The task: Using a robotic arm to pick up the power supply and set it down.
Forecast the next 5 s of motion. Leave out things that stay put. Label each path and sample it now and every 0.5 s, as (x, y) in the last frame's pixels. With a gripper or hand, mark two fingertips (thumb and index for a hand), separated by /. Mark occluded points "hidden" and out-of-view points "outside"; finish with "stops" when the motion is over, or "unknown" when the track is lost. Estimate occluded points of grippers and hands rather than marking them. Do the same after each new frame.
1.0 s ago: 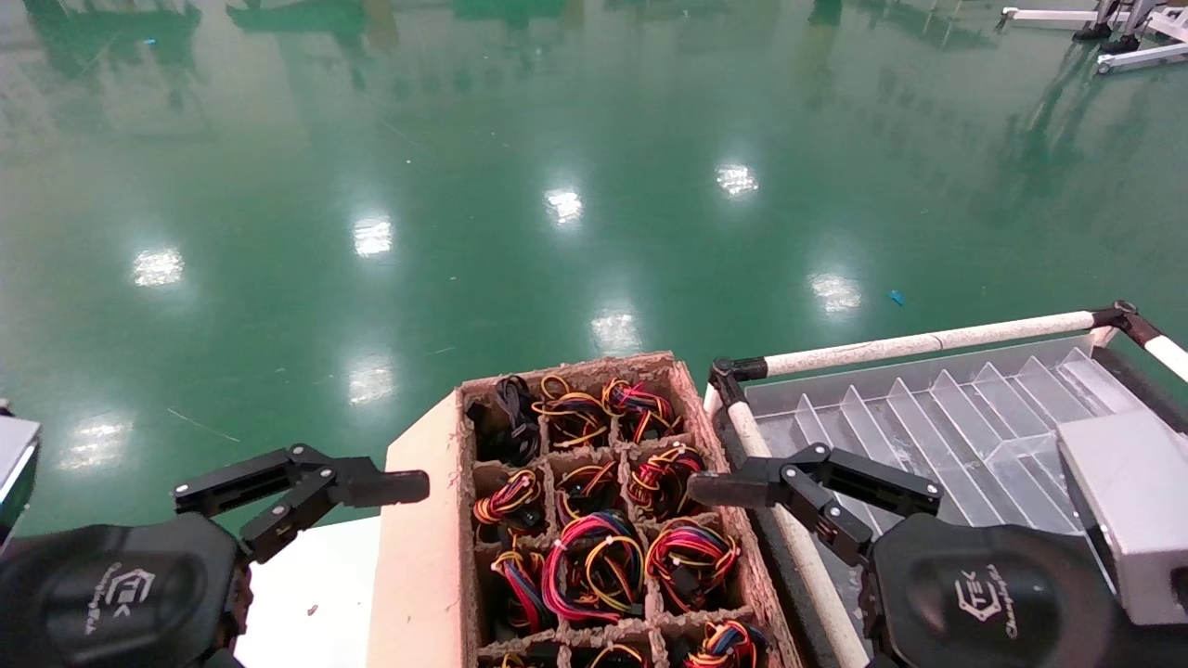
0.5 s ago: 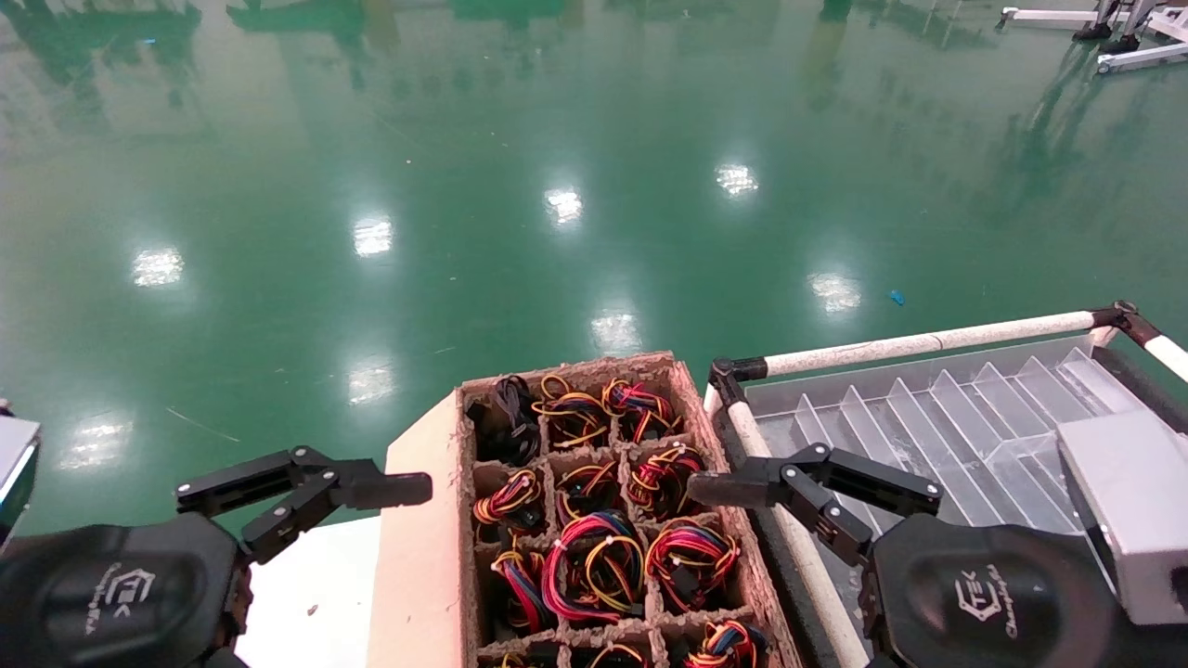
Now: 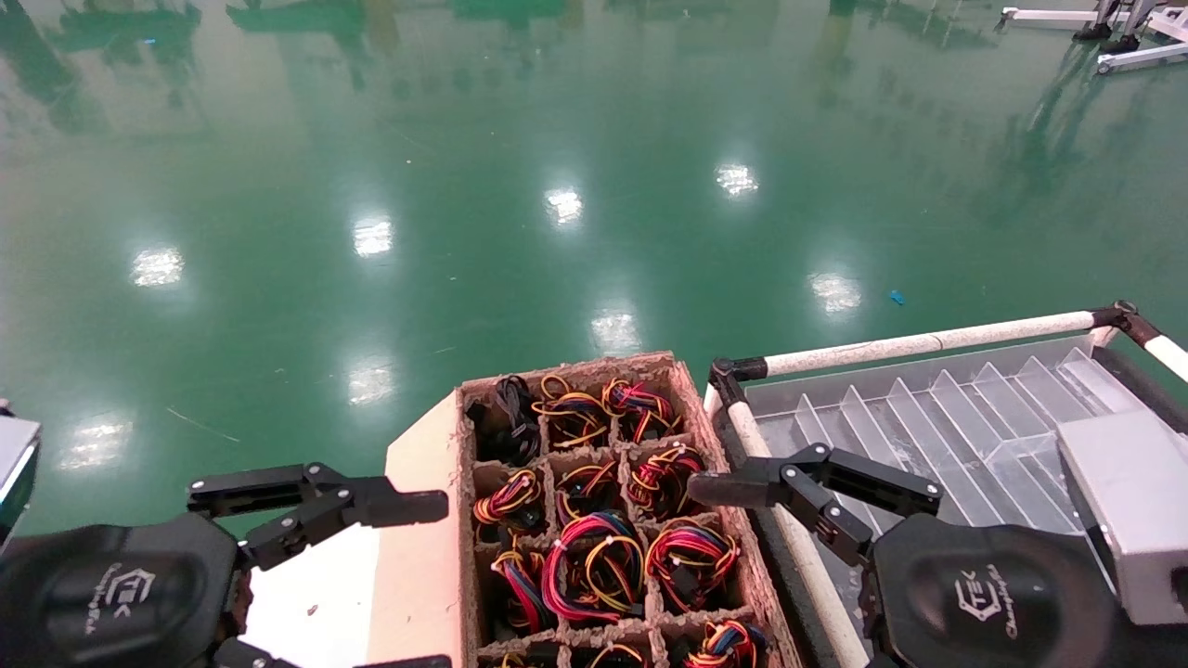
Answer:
grey power supply with coloured cables: (720, 659) (720, 659) (720, 659) (720, 659) (720, 659) (719, 658) (717, 655) (708, 623) (699, 449) (737, 321) (802, 348)
left gripper: (447, 505)/(449, 666) (461, 541)/(464, 616) (464, 567)/(466, 587) (464, 567)/(466, 587) (462, 553)/(464, 599) (449, 520)/(448, 637) (436, 492)/(431, 666) (427, 484)/(419, 666) stops
right gripper: (689, 488)/(694, 666) (690, 490)/(696, 666) (704, 506)/(711, 666) (738, 543)/(742, 666) (707, 549)/(711, 666) (708, 582)/(712, 660) (710, 604)/(714, 645) (714, 532)/(718, 559) (721, 287)/(722, 316) (766, 161)/(766, 185) (811, 180)/(814, 200)

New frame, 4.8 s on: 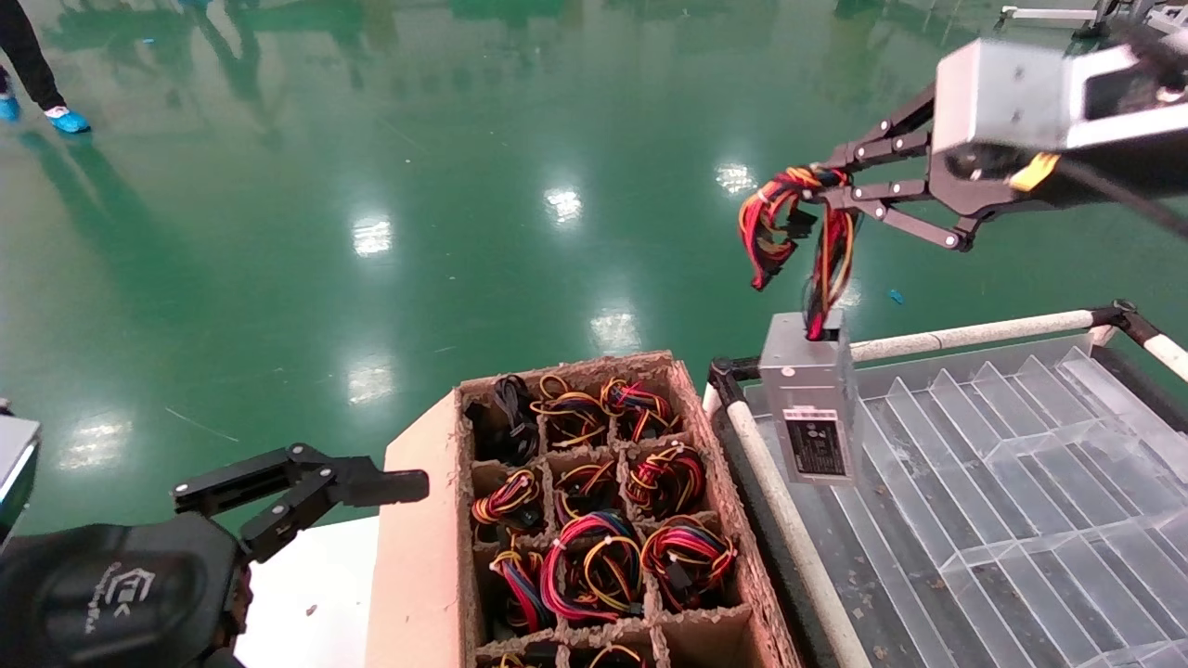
grey power supply with coloured cables: (804, 353) (800, 341) (791, 332) (789, 361) (781, 386) (784, 397) (797, 397) (800, 402) (798, 411) stops
right gripper: (809, 173)/(811, 193) (815, 191)/(818, 210) (804, 219)/(808, 237) (785, 250)/(789, 267) (770, 278)/(775, 295) (773, 293)/(778, 310) (789, 294)/(797, 319) (788, 286)/(802, 351) (797, 261)/(810, 354) (821, 231)/(825, 333) (798, 258)/(801, 384)
hand on the left: outside outside outside (63, 56)/(54, 67) (121, 69)/(112, 80) outside (369, 76)/(364, 85) (516, 128)/(507, 136) (727, 200)/(712, 209) outside outside
hand on the right: outside outside outside (228, 11)/(236, 20) outside (470, 52)/(483, 63) outside outside (808, 148)/(822, 158) outside outside

